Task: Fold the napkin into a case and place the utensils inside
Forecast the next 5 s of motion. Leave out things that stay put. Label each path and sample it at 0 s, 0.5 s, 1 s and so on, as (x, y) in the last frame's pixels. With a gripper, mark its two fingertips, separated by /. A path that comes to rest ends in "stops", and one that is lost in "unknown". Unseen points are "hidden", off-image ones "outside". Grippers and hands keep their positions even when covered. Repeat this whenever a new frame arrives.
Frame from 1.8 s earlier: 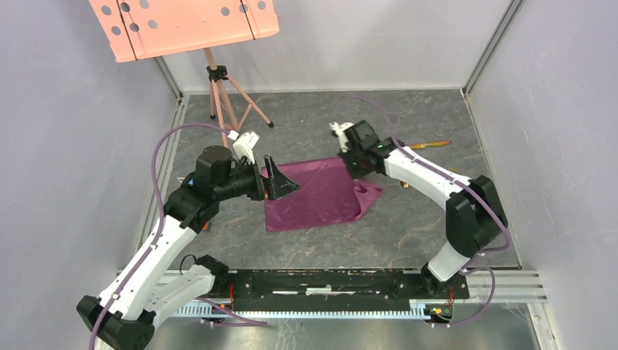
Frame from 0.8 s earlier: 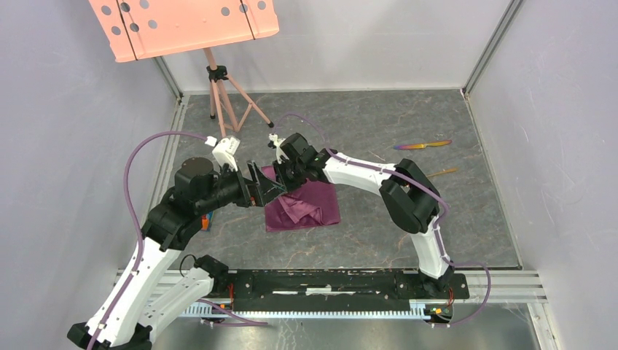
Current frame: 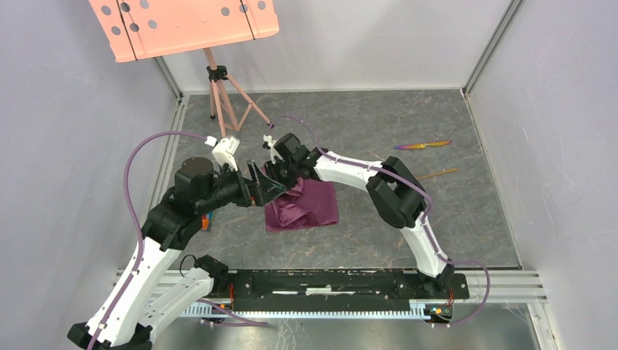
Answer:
purple cloth napkin: (300, 197) (299, 196) (299, 195) (299, 195) (298, 195) (298, 195) (309, 192) (307, 191) (308, 192) (315, 192) (317, 192)
robot's left gripper: (265, 186)/(285, 187) (262, 184)/(282, 185) (262, 183)/(282, 183) (262, 184)/(282, 184) (258, 183)/(279, 183) (278, 189)/(298, 185) (285, 189)/(304, 183) (295, 185)/(314, 177) (279, 190)/(301, 185) (297, 206)/(320, 202) (275, 181)/(298, 174)
robot's right gripper: (269, 195)/(274, 192) (292, 194)/(308, 188) (298, 195)/(310, 193) (292, 190)/(298, 190) (261, 162)/(269, 162) (317, 208)/(320, 206) (347, 199)/(350, 198) (332, 187)/(337, 185) (344, 200)/(347, 199) (350, 169)/(355, 167) (340, 205)/(356, 197)

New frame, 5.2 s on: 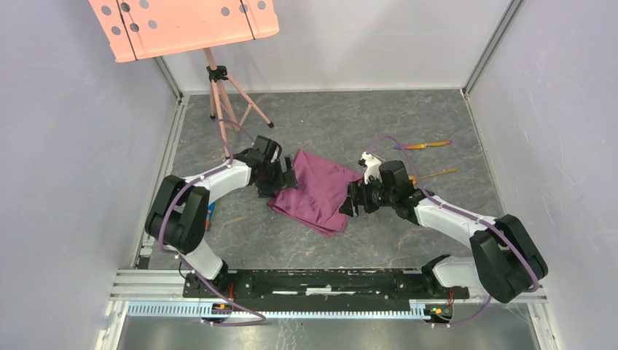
purple cloth napkin: (317, 192) (332, 199) (331, 200) stops
robot's left gripper: (276, 195)/(299, 188) (294, 223)/(314, 219) (292, 225)/(306, 221) (298, 228)/(306, 226) (298, 229)/(302, 228) (296, 231)/(304, 228) (297, 231)/(300, 230) (296, 232)/(298, 232) (296, 232)/(297, 232) (293, 232)/(293, 232) (291, 236)/(293, 235)
robot's right gripper: (340, 209)/(356, 202) (350, 211)/(368, 204) (365, 211)/(380, 207) (368, 215)/(378, 213) (369, 219)/(370, 219) (367, 219)/(367, 219) (369, 224)/(369, 224) (367, 230)/(373, 229) stops

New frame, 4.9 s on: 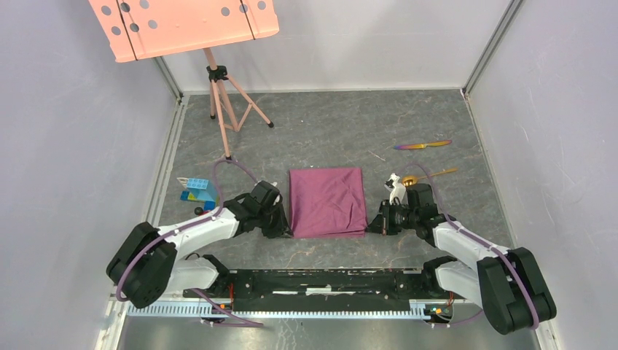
robot's left gripper: (292, 235)/(292, 234) (297, 224)/(300, 223) (295, 235)/(296, 234) (294, 234)/(294, 234) (291, 235)/(292, 235) (300, 213)/(303, 213) (289, 230)/(291, 229) (282, 232)/(292, 228) (287, 238)/(290, 237) stops
robot's right gripper: (365, 229)/(365, 229) (346, 209)/(356, 206) (299, 194)/(303, 194) (284, 202)/(291, 201) (270, 178)/(278, 176) (309, 163)/(319, 160) (327, 183)/(337, 180) (346, 203)/(357, 199) (360, 232)/(366, 231) stops

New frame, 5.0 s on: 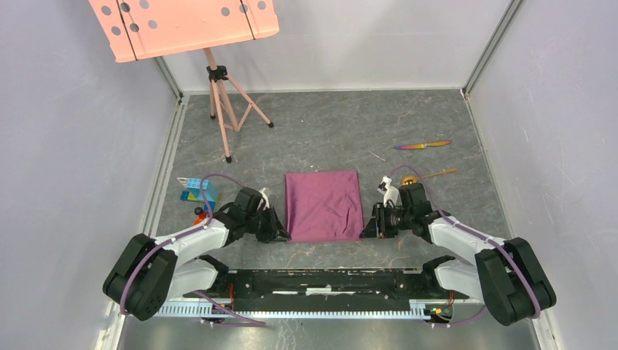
robot's right gripper: (360, 235)/(364, 235) (360, 233)/(361, 233) (345, 227)/(345, 227) (309, 191)/(309, 191) (293, 179)/(293, 179) (295, 176)/(295, 176) (298, 177)/(298, 177) (297, 177)/(297, 177) (294, 178)/(294, 178) stops

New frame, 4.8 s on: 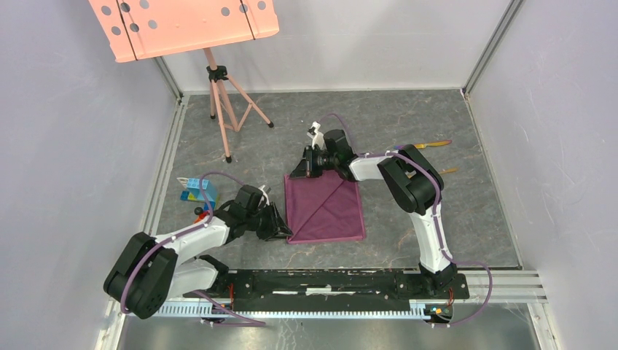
robot's left gripper: (287, 235)/(292, 234) (288, 236)/(291, 234) (288, 236)/(291, 235) (282, 238)/(289, 234) (281, 194)/(293, 190) (281, 187)/(290, 185) stops
robot's right gripper: (291, 176)/(291, 176) (292, 173)/(300, 172) (331, 179)/(335, 179) (333, 176)/(337, 176) (337, 175)/(343, 173) (339, 181)/(344, 179) (334, 172)/(339, 171) (336, 174)/(340, 174) (335, 166)/(340, 166) (340, 173)/(345, 173) (321, 182)/(327, 178)

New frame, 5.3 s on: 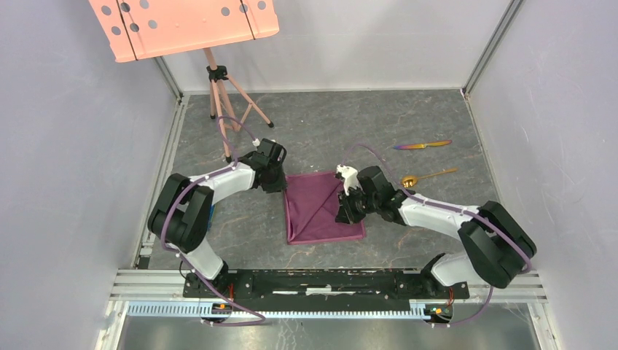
purple cloth napkin: (324, 207) (326, 206) (332, 202) (333, 202) (334, 202) (335, 202) (336, 202) (338, 201) (341, 199) (341, 199) (331, 202)
robot's left gripper: (281, 189)/(286, 188) (275, 178)/(288, 175) (272, 178)/(286, 175) (253, 185)/(271, 176) (255, 187)/(272, 177) (254, 186)/(271, 177) (254, 187)/(271, 177) (267, 198)/(282, 186) (295, 215)/(303, 202) (299, 205)/(303, 197) (289, 199)/(289, 199)
robot's right gripper: (335, 219)/(336, 218) (343, 230)/(343, 230) (364, 218)/(364, 218) (313, 230)/(322, 221) (306, 238)/(316, 228) (312, 240)/(319, 232) (314, 240)/(320, 233) (321, 236)/(321, 236) (323, 234)/(323, 234) (323, 233)/(323, 233) (314, 237)/(314, 237)

